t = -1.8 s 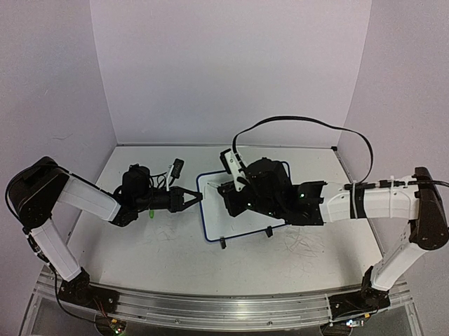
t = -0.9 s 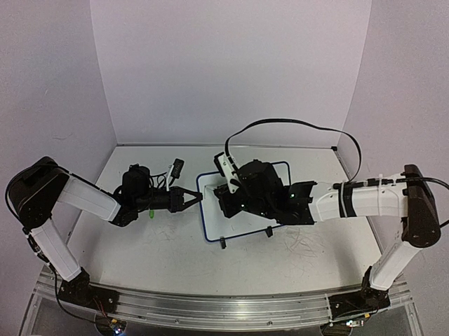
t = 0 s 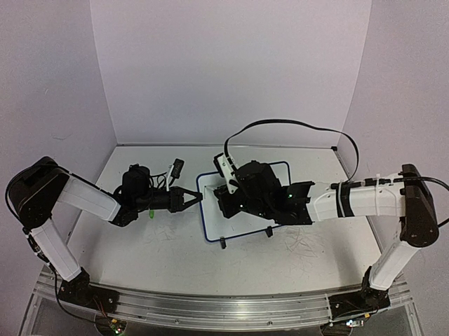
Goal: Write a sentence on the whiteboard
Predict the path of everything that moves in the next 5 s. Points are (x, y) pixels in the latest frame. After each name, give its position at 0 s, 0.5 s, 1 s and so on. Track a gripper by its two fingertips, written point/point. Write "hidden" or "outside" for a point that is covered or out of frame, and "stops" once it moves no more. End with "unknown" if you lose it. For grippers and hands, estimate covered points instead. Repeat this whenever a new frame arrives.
white marker pen: (216, 192) (219, 196) (222, 199) (224, 201) (224, 202) (225, 197) (225, 190) (228, 195) stops
robot's right gripper: (217, 192)/(219, 191) (219, 195)/(221, 194) (223, 201)/(225, 200) (224, 201)/(225, 201) (225, 202)/(226, 201) (225, 197)/(227, 196) (224, 189)/(226, 189) (228, 192)/(230, 192) (228, 197)/(229, 196) stops

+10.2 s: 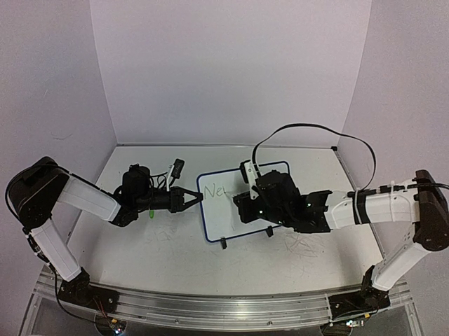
white marker pen: (236, 199) (238, 201) (238, 197) (239, 194) (240, 193) (242, 198) (243, 200) (243, 195) (243, 192) (248, 191) (255, 192)
robot's right gripper: (236, 199)/(238, 198) (237, 201)/(239, 200) (238, 200)/(240, 199) (239, 194)/(241, 193) (239, 193)/(241, 193) (242, 198)/(244, 198) (242, 199)/(244, 199) (243, 194)/(244, 193) (243, 191)/(245, 191) (252, 185)/(253, 185) (255, 193)/(256, 192)

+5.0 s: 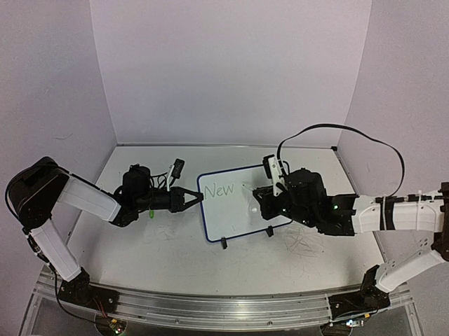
robot's right gripper: (255, 192)/(257, 192) (258, 189)/(260, 188) (257, 190)/(259, 190) (251, 185)/(253, 185) (251, 186)/(253, 186) (252, 184)/(254, 183) (250, 189)/(252, 188) (251, 190)/(253, 190) (252, 190)/(253, 190) (252, 191)/(253, 191) (251, 198)/(253, 198)

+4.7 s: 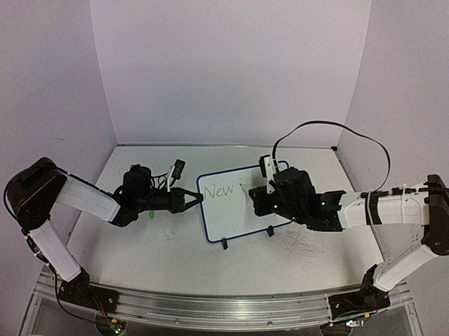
white marker pen: (251, 192) (251, 197) (252, 199) (255, 194) (255, 192) (255, 190) (255, 191) (255, 193) (257, 193) (257, 189) (260, 188)

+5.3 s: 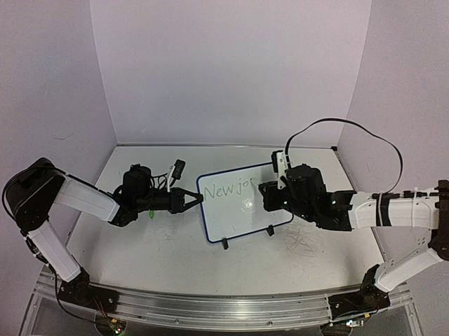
white marker pen: (262, 187) (261, 188) (260, 188) (260, 191) (261, 192) (263, 192) (262, 193) (261, 194) (261, 200) (258, 196) (272, 189)
robot's right gripper: (261, 187)/(262, 187) (260, 189)/(262, 189) (259, 188)/(261, 187) (259, 190)/(261, 189) (262, 193)/(263, 193) (262, 189)/(264, 189) (262, 187)/(263, 187) (261, 192)/(263, 192) (260, 200)/(262, 200) (258, 196)/(259, 195) (271, 189)/(273, 189)

